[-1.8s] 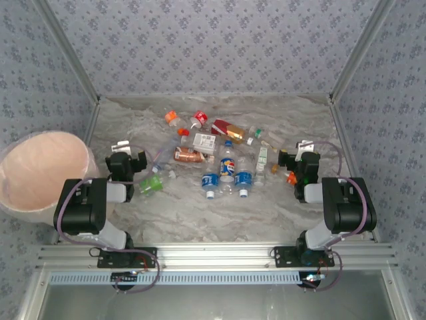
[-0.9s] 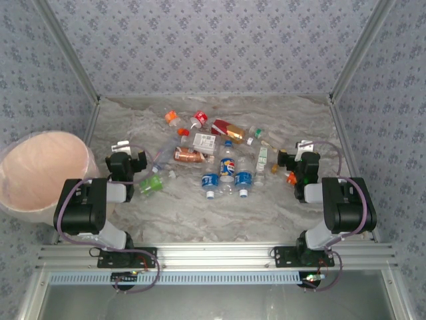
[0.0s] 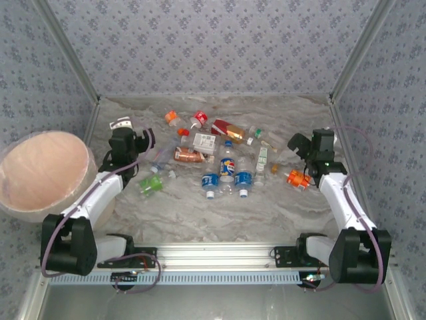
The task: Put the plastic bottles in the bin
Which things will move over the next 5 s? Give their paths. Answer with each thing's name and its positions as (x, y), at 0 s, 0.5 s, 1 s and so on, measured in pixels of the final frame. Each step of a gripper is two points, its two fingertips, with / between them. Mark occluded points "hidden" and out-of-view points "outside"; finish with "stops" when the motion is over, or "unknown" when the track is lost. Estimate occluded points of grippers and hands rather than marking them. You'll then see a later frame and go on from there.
orange-label plastic bottle: (293, 177) (292, 175) (292, 173) (292, 174) (284, 161) (262, 141) (233, 137) (224, 136) (203, 122) (147, 110) (29, 140)
robot's left gripper: (121, 136)/(144, 128) (134, 142)/(154, 132) (139, 142)/(158, 132) (143, 142)/(161, 133) (163, 132)/(183, 129) (201, 136)/(217, 142) (219, 135)/(234, 147) (225, 132)/(233, 139) (222, 129)/(231, 135) (133, 103)/(151, 102) (31, 157)/(48, 144)
robot's right gripper: (297, 139)/(316, 154) (302, 159)/(306, 183) (300, 161)/(298, 183) (303, 166)/(302, 182) (306, 148)/(310, 161) (261, 121)/(271, 126) (227, 118)/(236, 120) (219, 117)/(227, 120) (228, 109)/(241, 114) (258, 110)/(273, 116) (257, 112)/(274, 118)

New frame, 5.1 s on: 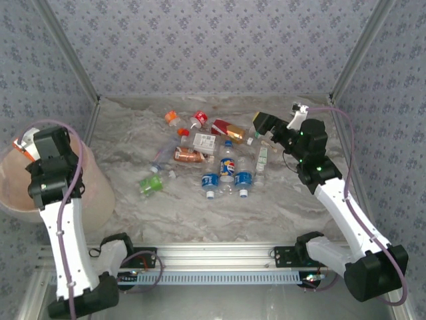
orange-label plastic bottle: (29, 153) hidden hidden hidden hidden hidden (64, 201) (64, 201) (64, 201) hidden hidden
clear bottle with white-green label: (261, 165) (261, 165) (261, 165) (261, 165) (261, 165) (261, 165) (261, 165) (264, 161) (255, 153) (233, 147) (220, 144)
robot's left gripper: (35, 165)/(50, 152) (54, 167)/(66, 153) (55, 168)/(69, 148) (45, 160)/(63, 134) (87, 127)/(107, 111) (140, 121)/(161, 113) (145, 118)/(166, 111) (150, 121)/(172, 114) (177, 123)/(196, 119) (200, 129)/(218, 125) (209, 129)/(225, 125)
robot's right gripper: (257, 113)/(274, 118) (259, 114)/(277, 119) (260, 115)/(279, 121) (259, 132)/(279, 138) (256, 154)/(275, 161) (255, 163)/(272, 169) (258, 164)/(273, 169) (264, 162)/(277, 166) (252, 150)/(264, 151) (220, 152)/(231, 147) (211, 149)/(221, 143)

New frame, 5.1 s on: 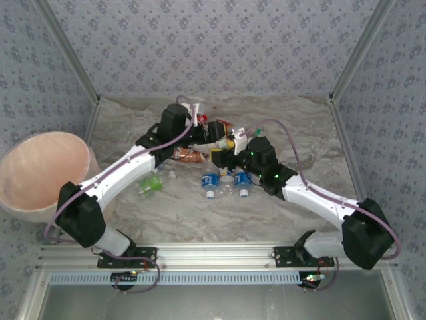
clear bottle with white-green label: (218, 144) (217, 144) (206, 142) (162, 134) hidden hidden hidden hidden hidden hidden hidden
robot's left gripper: (210, 128)/(224, 125) (212, 128)/(223, 126) (197, 122)/(209, 121) (138, 106)/(154, 103) (60, 94)/(80, 86) outside/(17, 127) (0, 185)/(9, 167) (16, 194)/(24, 170) (30, 162)/(46, 135) (72, 122)/(94, 101) (149, 112)/(171, 104)
robot's right gripper: (210, 149)/(220, 142) (208, 151)/(220, 143) (213, 152)/(231, 138) (237, 141)/(259, 137) (242, 137)/(264, 136) (241, 136)/(263, 135) (238, 134)/(260, 132) (237, 135)/(260, 134) (236, 139)/(259, 138) (242, 142)/(264, 143) (244, 157)/(266, 161)

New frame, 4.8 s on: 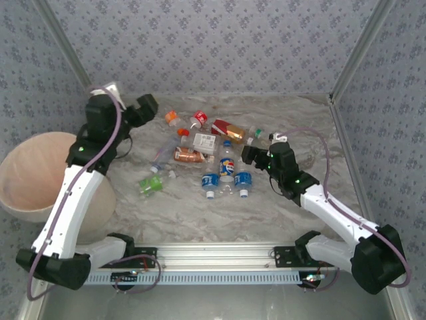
blue-label water bottle: (243, 176) (244, 176) (245, 177) (248, 177) (251, 177) (253, 169) (243, 155) (225, 147) (214, 145) (212, 145) (205, 145)
robot's left gripper: (125, 108)/(147, 95) (151, 120)/(172, 112) (146, 122)/(169, 115) (148, 122)/(170, 115) (155, 124)/(176, 117) (163, 123)/(182, 116) (174, 122)/(191, 116) (200, 130)/(217, 127) (208, 131)/(222, 128) (211, 131)/(221, 129) (205, 131)/(216, 128)
robot's right gripper: (246, 147)/(268, 151) (239, 168)/(259, 172) (237, 173)/(257, 176) (241, 177)/(262, 180) (244, 180)/(262, 183) (247, 175)/(261, 176) (234, 155)/(248, 153) (212, 156)/(224, 151) (204, 153)/(214, 148) (201, 155)/(212, 149) (200, 160)/(215, 150)

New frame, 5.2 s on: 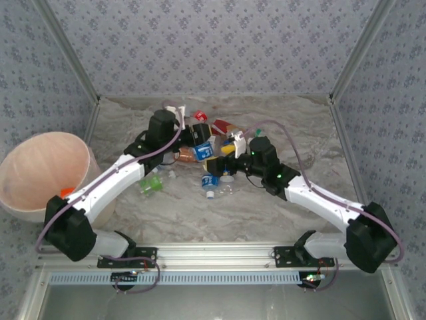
blue-label water bottle: (202, 145) hidden hidden hidden hidden (66, 171) hidden hidden hidden hidden hidden
robot's left gripper: (196, 127)/(208, 125) (153, 123)/(167, 119) (91, 111)/(111, 106) (28, 128)/(48, 115) (24, 163)/(37, 147) (37, 173)/(49, 154) (45, 161)/(62, 137) (76, 133)/(100, 114) (161, 124)/(185, 119) (163, 127)/(185, 120) (158, 131)/(180, 123)
robot's right gripper: (205, 159)/(221, 148) (238, 146)/(260, 145) (242, 145)/(265, 146) (241, 144)/(263, 145) (240, 141)/(262, 142) (239, 141)/(261, 142) (238, 142)/(261, 143) (238, 153)/(259, 156) (223, 169)/(243, 172) (221, 172)/(240, 175) (224, 176)/(242, 178)

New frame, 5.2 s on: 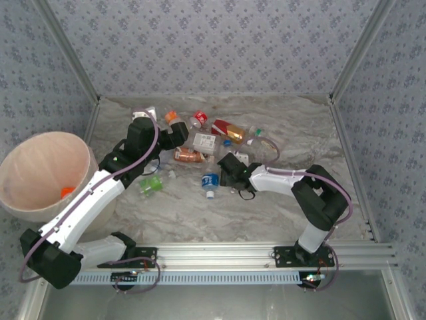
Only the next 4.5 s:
Pepsi bottle with blue cap: (231, 168) (226, 158) (222, 148) (216, 143) (209, 143) (201, 140) (183, 134) hidden hidden hidden
robot's left gripper: (158, 131)/(180, 123) (162, 133)/(184, 125) (179, 128)/(199, 124) (198, 128)/(213, 126) (206, 132)/(219, 130) (206, 131)/(215, 129) (183, 121)/(197, 120) (117, 106)/(135, 103) (29, 118)/(49, 107) (21, 155)/(36, 141)
robot's right gripper: (226, 177)/(243, 179) (229, 178)/(242, 176) (219, 161)/(232, 159) (209, 156)/(220, 152) (202, 159)/(212, 154) (197, 159)/(211, 151) (214, 149)/(232, 141) (243, 143)/(264, 147) (244, 143)/(264, 149) (241, 146)/(261, 151)

